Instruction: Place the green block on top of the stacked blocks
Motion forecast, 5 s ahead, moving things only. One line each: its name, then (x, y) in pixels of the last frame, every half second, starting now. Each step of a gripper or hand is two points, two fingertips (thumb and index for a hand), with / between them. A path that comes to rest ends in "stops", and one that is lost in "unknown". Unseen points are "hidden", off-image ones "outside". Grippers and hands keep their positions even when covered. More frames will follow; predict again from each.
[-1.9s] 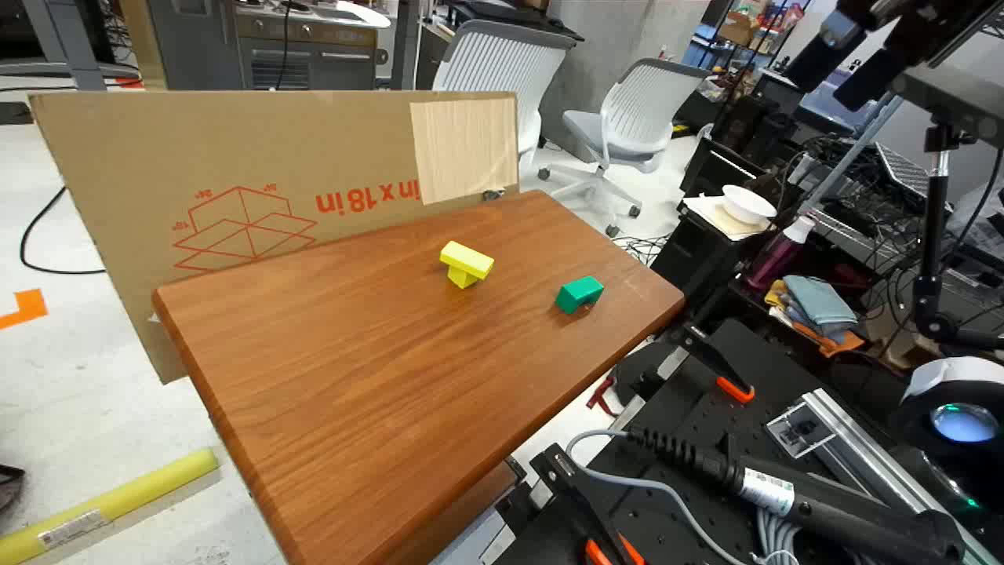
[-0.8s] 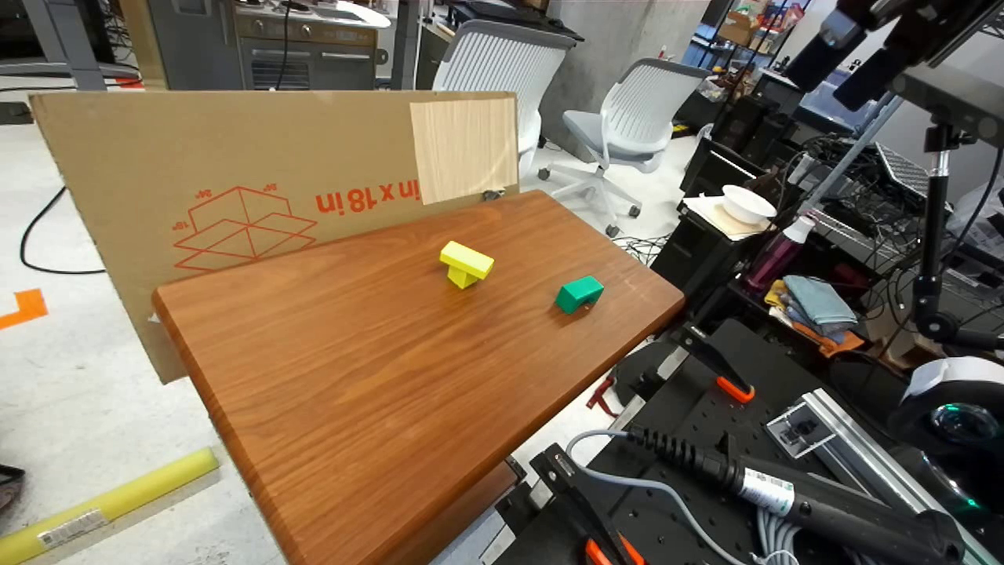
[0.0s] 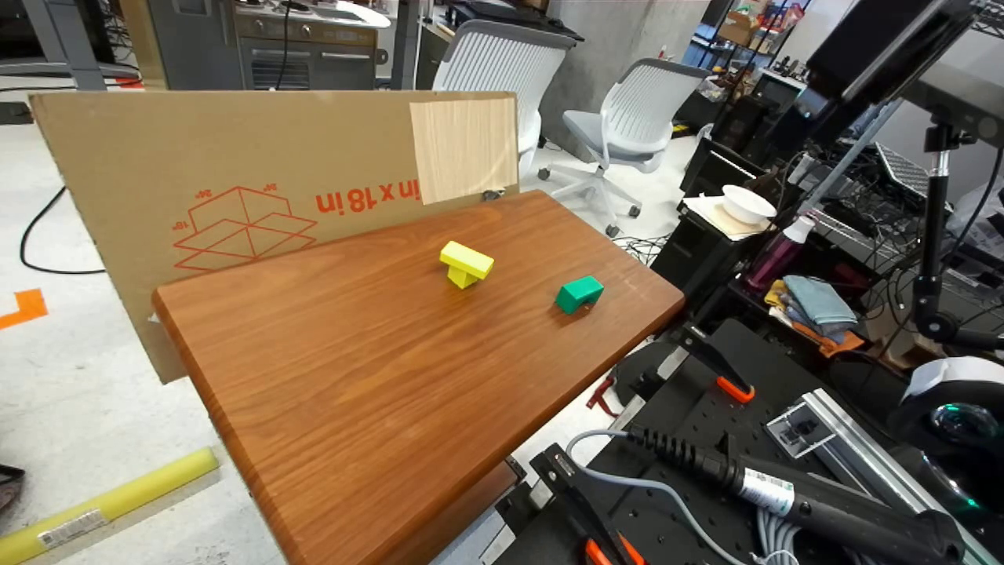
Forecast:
green arch block: (579, 295) (579, 295) (579, 295) (579, 295) (579, 295) (579, 295) (579, 295) (577, 272) (576, 250) (573, 233) (552, 237)
human hand: outside (988, 306)/(971, 319) (981, 309)/(964, 320) (977, 313)/(959, 323) (978, 317)/(960, 326) (977, 318)/(961, 328) (982, 317)/(963, 328) outside outside (998, 291)/(989, 306) (973, 248)/(946, 278)
gripper: (816, 142)/(780, 150) (734, 218)/(716, 262) (666, 220)/(665, 269) (624, 232)/(634, 280) (592, 247)/(614, 296) (572, 263)/(606, 308) (567, 285)/(598, 315) (570, 282)/(585, 296) (572, 250)/(584, 267) (569, 232)/(575, 249) (554, 235)/(548, 250)

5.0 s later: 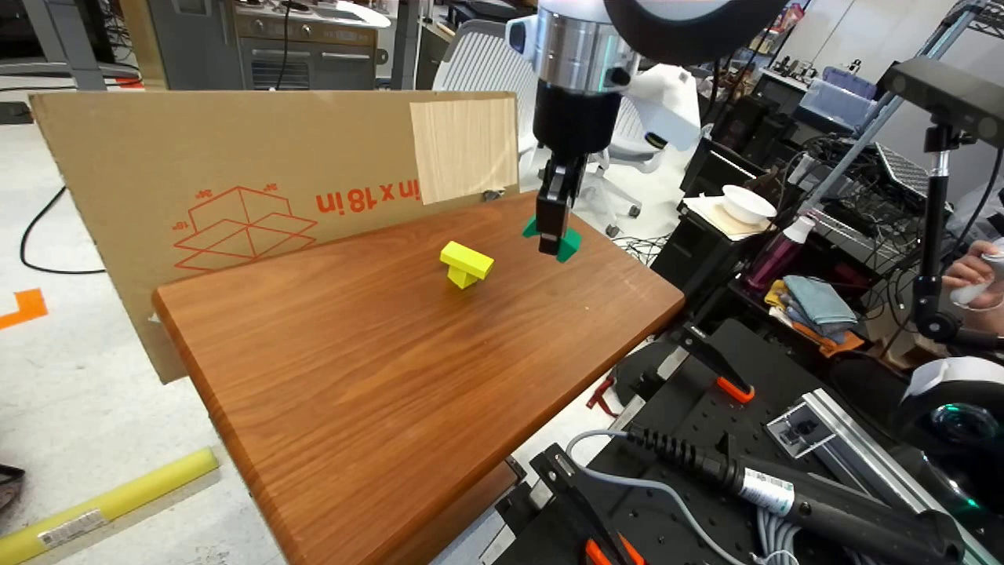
green arch block: (552, 237) (530, 233) (508, 228) (489, 222) (488, 232) (486, 241) (483, 239) (478, 244) stops
human hand: (973, 248)/(946, 278) (932, 248)/(906, 280) (905, 250)/(883, 280) (899, 254)/(885, 278) (897, 250)/(883, 274) (895, 247)/(880, 272) (883, 258)/(866, 281) (879, 261)/(863, 283) (919, 248)/(905, 272) outside outside
gripper: (554, 235)/(548, 250) (534, 226)/(521, 238) (512, 235)/(496, 246) (496, 223)/(480, 235) (513, 257)/(501, 270) (493, 242)/(483, 254) (491, 241)/(482, 253) (487, 245)/(479, 258) (482, 242)/(469, 264) (493, 210)/(469, 245) (560, 175)/(525, 201)

